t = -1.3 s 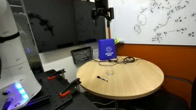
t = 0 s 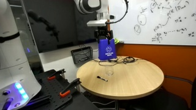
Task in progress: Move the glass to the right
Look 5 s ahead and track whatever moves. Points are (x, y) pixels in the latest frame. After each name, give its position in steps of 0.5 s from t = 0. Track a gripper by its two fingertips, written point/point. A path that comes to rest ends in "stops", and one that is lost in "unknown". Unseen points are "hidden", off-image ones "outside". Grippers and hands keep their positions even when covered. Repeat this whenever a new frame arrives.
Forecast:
clear glass: (109, 70) (109, 70) (109, 70) (110, 70) (110, 70) (111, 71) (115, 74) (119, 76) (119, 78) stops
gripper: (109, 44)/(100, 43) (114, 57)/(105, 55) (116, 63)/(108, 61) (114, 68)/(109, 67) (113, 68)/(112, 67) (115, 68)/(114, 68) (123, 68)/(123, 68) (124, 75)/(123, 74) (123, 76)/(123, 75) (125, 71)/(120, 69) (122, 59)/(113, 56)

